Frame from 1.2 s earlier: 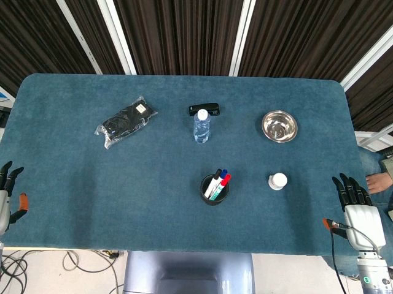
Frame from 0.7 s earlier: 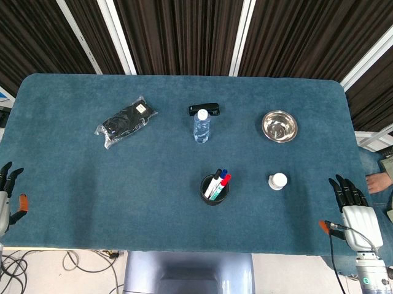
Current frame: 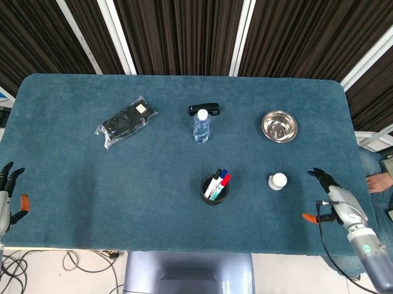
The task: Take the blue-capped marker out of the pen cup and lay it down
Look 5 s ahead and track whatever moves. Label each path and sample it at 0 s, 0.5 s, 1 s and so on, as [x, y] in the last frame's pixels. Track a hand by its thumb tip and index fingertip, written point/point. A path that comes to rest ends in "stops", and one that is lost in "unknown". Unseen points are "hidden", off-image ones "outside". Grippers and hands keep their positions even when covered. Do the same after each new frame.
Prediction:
right robot hand: [302, 215]/[308, 171] [270, 194]/[271, 168] [245, 185]/[244, 171] [233, 185]/[233, 172] [227, 186]/[229, 172] [223, 184]/[227, 170] [221, 182]/[225, 170] [221, 182]/[225, 170] [220, 181]/[224, 170] [219, 179]/[222, 170] [219, 178]/[222, 168]

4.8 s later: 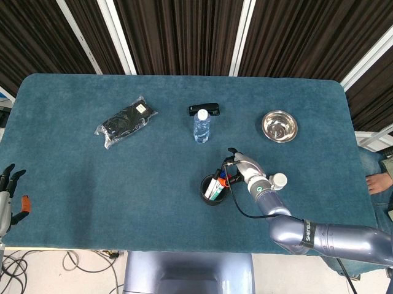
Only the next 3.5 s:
blue-capped marker: [217, 184] [219, 180] [228, 164] [260, 147] [266, 174] [258, 187] [249, 182] [245, 180]
right robot hand: [219, 179]/[222, 170] [220, 175]/[223, 166] [230, 159]/[233, 151] [263, 143]/[267, 135] [266, 170]/[269, 162] [254, 184]/[257, 175] [253, 176]/[257, 143] [277, 179]/[281, 135]

